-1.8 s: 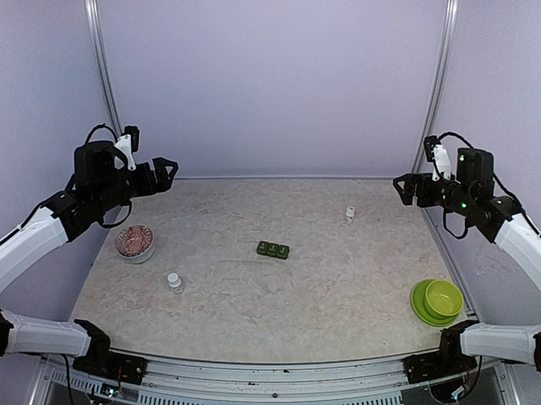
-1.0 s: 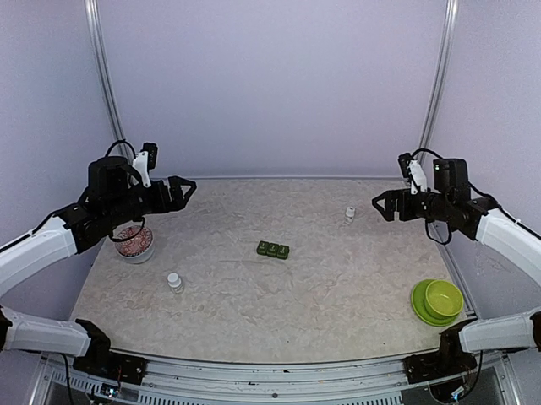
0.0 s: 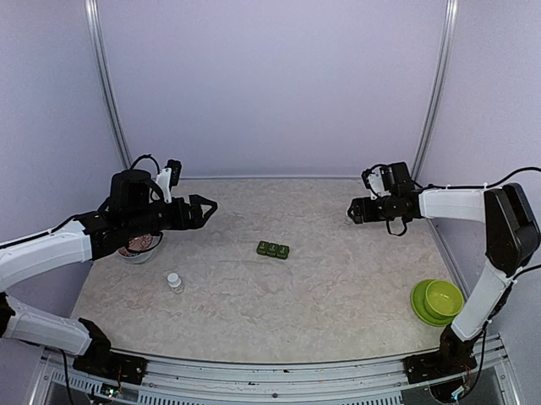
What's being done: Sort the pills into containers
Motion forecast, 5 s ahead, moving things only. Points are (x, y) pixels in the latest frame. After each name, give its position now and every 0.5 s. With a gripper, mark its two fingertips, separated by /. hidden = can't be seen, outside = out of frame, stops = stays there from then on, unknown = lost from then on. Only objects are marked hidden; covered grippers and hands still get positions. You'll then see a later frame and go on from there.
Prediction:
green pill organizer: (273, 250) (273, 250) (273, 250) (273, 250) (273, 250) (273, 250) (273, 246) (274, 240) (278, 252) (278, 268) (274, 281)
robot's left gripper: (190, 207)/(216, 206) (197, 221)/(224, 221) (202, 226)/(228, 226) (202, 227)/(229, 227) (202, 232)/(228, 232) (202, 232)/(228, 232) (203, 234)/(229, 234) (203, 240)/(226, 243) (232, 241)/(247, 265) (251, 254)/(258, 288) (258, 262)/(261, 290)
robot's right gripper: (348, 213)/(370, 211) (313, 226)/(335, 215) (275, 247)/(293, 227) (271, 262)/(284, 238) (272, 262)/(281, 240) (272, 260)/(277, 244) (271, 258)/(274, 248) (274, 249)/(277, 238) (286, 260)/(287, 248) (283, 280)/(282, 267) (279, 291)/(276, 278)

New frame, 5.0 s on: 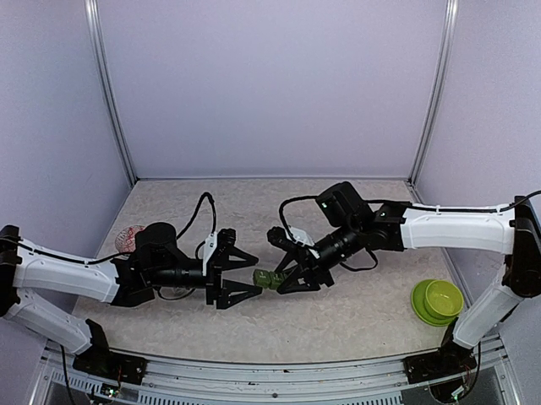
robot's left gripper: (258, 262)/(261, 290) (260, 268)/(262, 291) (263, 272)/(264, 291) (263, 274)/(264, 293) (263, 275)/(264, 291) (259, 267)/(264, 291) (263, 269)/(267, 292) (264, 275)/(267, 290) (257, 256)/(267, 289) (252, 249)/(265, 277) (246, 241)/(265, 265)

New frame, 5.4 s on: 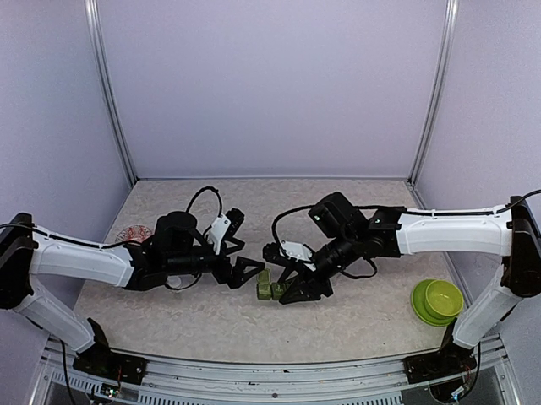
green pill organizer: (276, 289) (277, 284) (277, 277) (279, 268) (281, 257) (282, 246) (282, 248) (284, 246) (285, 243) (282, 240) (280, 240)
robot's left gripper: (244, 245)/(263, 266) (245, 250)/(263, 270) (240, 246)/(260, 265) (204, 233)/(231, 241) (194, 232)/(222, 237) (191, 234)/(219, 239) (190, 237)/(218, 241) (190, 237)/(218, 241) (190, 237)/(218, 241) (190, 238)/(218, 242) (181, 238)/(211, 241)
robot's right gripper: (281, 302)/(279, 288) (281, 295)/(280, 281) (281, 291)/(280, 276) (282, 287)/(283, 273) (284, 265)/(287, 253) (285, 255)/(288, 244) (284, 261)/(289, 242) (288, 261)/(297, 238) (299, 247)/(314, 224) (293, 235)/(309, 214) (294, 232)/(313, 211)

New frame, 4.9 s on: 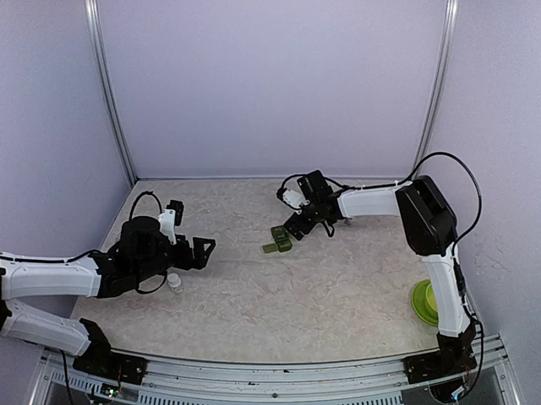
robot's left gripper: (185, 238)/(214, 242) (172, 245)/(203, 246) (167, 231)/(201, 233) (163, 207)/(199, 206) (152, 242)/(187, 241) (150, 275)/(185, 271) (152, 275)/(183, 270) (167, 275)/(189, 272) (169, 274)/(186, 272) stops
robot's right gripper: (290, 230)/(308, 209) (310, 225)/(334, 206) (312, 215)/(340, 201) (309, 207)/(337, 196) (319, 209)/(346, 200) (319, 234)/(345, 225) (301, 248)/(327, 235) (299, 249)/(325, 234) (299, 248)/(325, 233) (299, 248)/(325, 233) (296, 253)/(320, 236)

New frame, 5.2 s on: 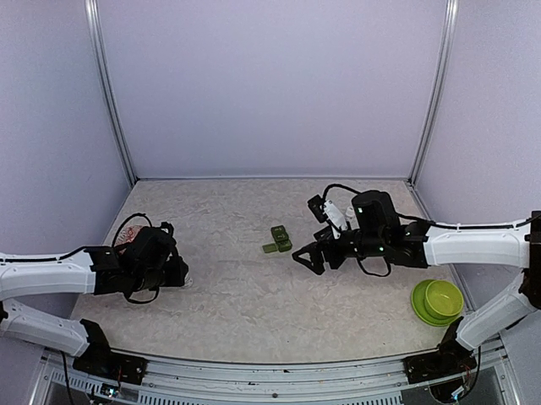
large white pill bottle: (183, 278) (226, 273) (258, 275) (265, 281) (264, 278) (262, 277) (261, 269) (264, 262) (263, 278) (261, 285) (263, 290)
robot's left gripper: (177, 269)/(186, 268) (218, 252)/(225, 255) (252, 267)/(255, 276) (257, 267)/(260, 278) (257, 265)/(260, 276) (255, 265)/(258, 276) (252, 262)/(255, 272) (238, 251)/(249, 283) (235, 259)/(237, 311) (247, 271)/(247, 308) (250, 283)/(250, 294)
robot's right gripper: (293, 257)/(314, 238) (295, 274)/(298, 246) (279, 292)/(270, 267) (267, 302)/(254, 284) (265, 302)/(254, 285) (260, 294)/(251, 280) (257, 291)/(252, 282) (259, 274)/(257, 264) (263, 293)/(256, 285) (263, 300)/(255, 293) (264, 305)/(256, 299)

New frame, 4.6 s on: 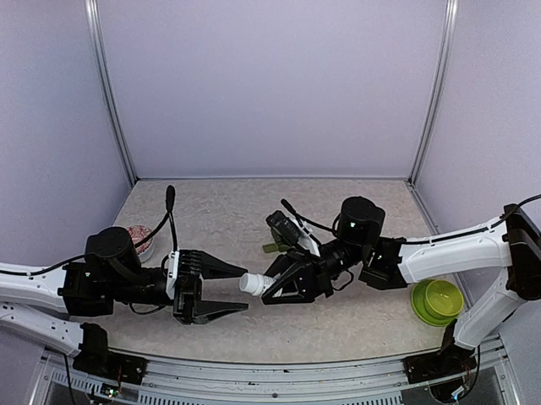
large white pill bottle: (261, 286) (264, 291) (267, 281) (271, 271) (259, 274) (252, 270) (257, 264) (266, 259) (262, 262) (248, 270) (246, 270)
robot's left gripper: (247, 274)/(247, 306) (252, 283)/(252, 295) (260, 270)/(262, 280) (253, 238)/(266, 276) (261, 237)/(262, 286) (267, 244)/(265, 291) (266, 246)/(265, 288) (263, 247)/(264, 287) stops
robot's right gripper: (263, 301)/(255, 294) (265, 306)/(257, 300) (269, 292)/(264, 282) (269, 284)/(268, 272) (254, 288)/(252, 277) (246, 283)/(244, 273) (253, 280)/(252, 270) (261, 273)/(261, 262) (262, 276)/(261, 264) (241, 287)/(240, 276) (239, 285)/(239, 276)

